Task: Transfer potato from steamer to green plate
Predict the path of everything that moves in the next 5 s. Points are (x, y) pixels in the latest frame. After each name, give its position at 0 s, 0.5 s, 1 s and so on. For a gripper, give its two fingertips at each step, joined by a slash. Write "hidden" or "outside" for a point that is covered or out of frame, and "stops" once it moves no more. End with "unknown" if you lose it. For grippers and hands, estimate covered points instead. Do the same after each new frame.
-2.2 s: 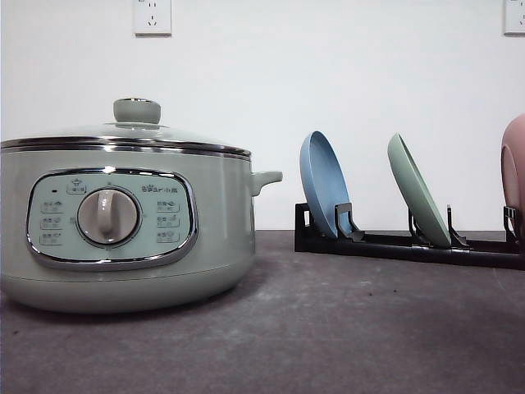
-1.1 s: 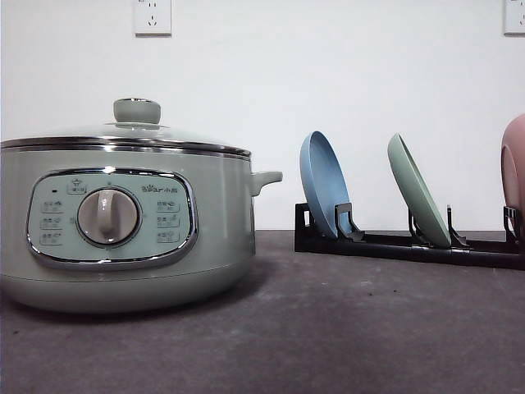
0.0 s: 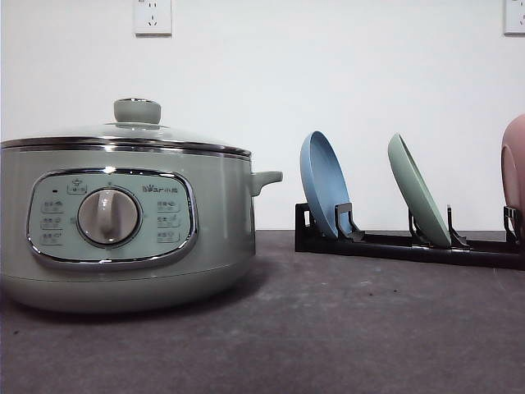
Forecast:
green plate: (419, 190) (419, 190) (419, 190) (419, 190) (419, 190) (419, 190) (418, 186) (416, 181) (424, 155) (435, 120) (445, 86)
robot's right gripper: outside outside outside (400, 18)/(437, 39) (381, 99)/(413, 113) (381, 143)/(396, 149) (390, 146)/(391, 147) (389, 143)/(389, 143) (394, 24)/(394, 24) outside (395, 44)/(395, 44)

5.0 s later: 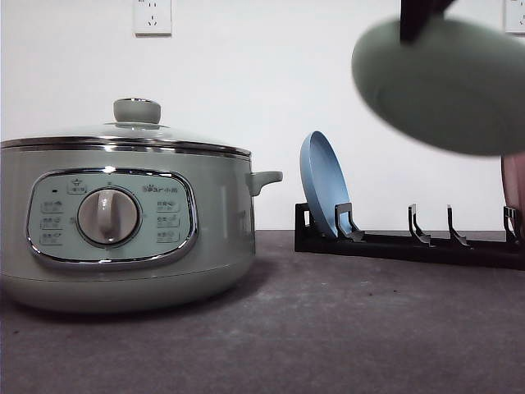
green plate: (445, 86) (423, 210) (404, 297) (401, 315) stops
robot's left gripper: outside outside outside outside outside outside outside (97, 18)/outside (144, 108)/(182, 94) (151, 147)/(189, 139) (160, 148)/(181, 143)
robot's right gripper: (395, 44)/(395, 44) (375, 194)/(376, 194) (351, 326)/(352, 324) (317, 335)/(338, 315) (275, 28)/(299, 42) outside outside outside outside outside outside

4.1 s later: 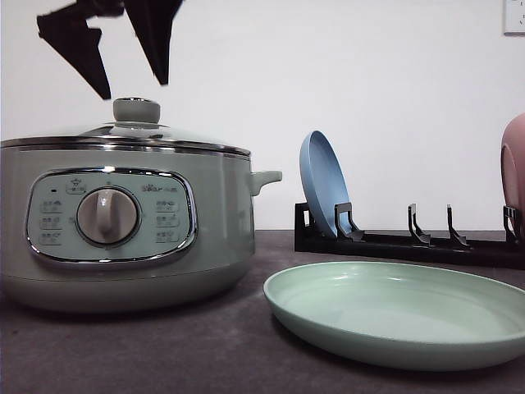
glass steamer lid: (127, 132) (127, 132) (127, 132) (127, 132) (101, 102) (75, 72) (39, 72) (23, 73) stops
robot's left gripper: (146, 121)/(184, 109) (152, 149)/(189, 141) (160, 148)/(181, 143) (169, 144)/(169, 144) (165, 133)/(165, 133) (102, 78)/(102, 78) (14, 64)/(15, 64) outside outside stops
robot's right gripper: outside outside outside outside outside outside outside outside (147, 18)/(184, 50) (104, 135)/(147, 149) (99, 201)/(144, 205)

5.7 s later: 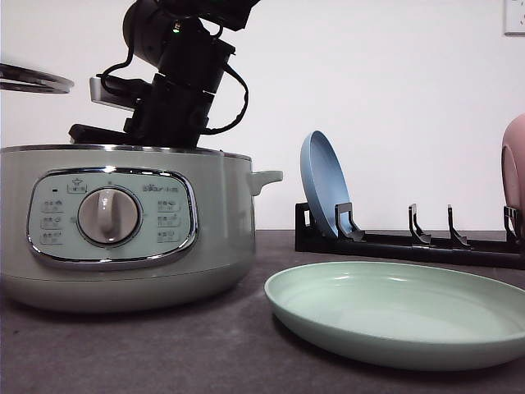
glass steamer lid: (21, 75) (25, 71) (37, 62) (60, 52) (78, 48) (89, 45) (101, 41) (113, 64) (121, 97) (129, 129) (128, 129)
brown potato: hidden (181, 73) (294, 22) (396, 105) (408, 211) (404, 244) (399, 278) (399, 288) stops
robot's left gripper: outside outside (29, 62)/(29, 62) (79, 54)/(80, 54) (102, 49)/(102, 49) (116, 46)/(116, 46) (134, 40)/(134, 40) (150, 72)/(150, 72) (170, 130)/(171, 130) (169, 140)/(169, 140) (167, 140)/(167, 140)
robot's right gripper: (116, 226)/(126, 226) (157, 79)/(166, 82) (273, 21)/(281, 25) (370, 116)/(379, 119) (378, 220)/(389, 224) (372, 285)/(391, 291) (347, 283)/(410, 302) (349, 114)/(404, 137) (385, 8)/(439, 39) (390, 10)/(444, 40) (391, 11)/(445, 40)

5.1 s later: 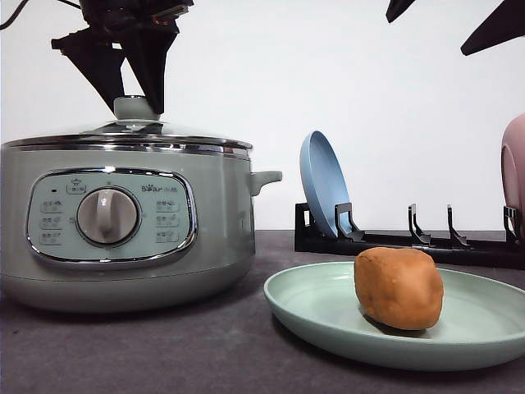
robot's left gripper: (167, 141)/(167, 141) (165, 142)/(165, 142) (159, 144)/(170, 142) (154, 117)/(186, 111) (190, 15)/outside (208, 2)/outside outside outside outside outside outside
robot's right gripper: (391, 11)/(445, 40) (391, 11)/(445, 39) (391, 11)/(445, 39) (392, 14)/(446, 41) (388, 22)/(441, 54) (397, 41)/(449, 79) (427, 63)/(427, 63) (420, 56)/(420, 56) stops

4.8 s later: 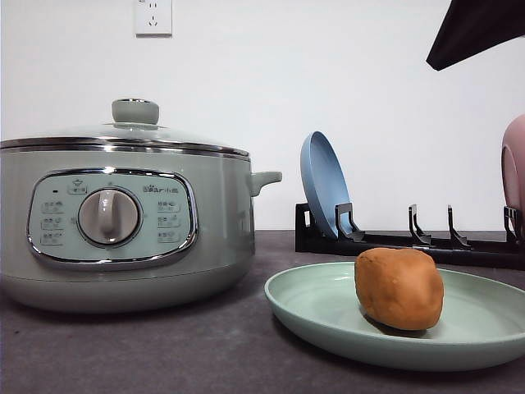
robot's right gripper: (420, 56)/(420, 56) (420, 56)/(420, 56) (420, 56)/(420, 56) (420, 56)/(420, 56) (420, 56)/(420, 56) (463, 20)/(463, 20) outside outside outside stops

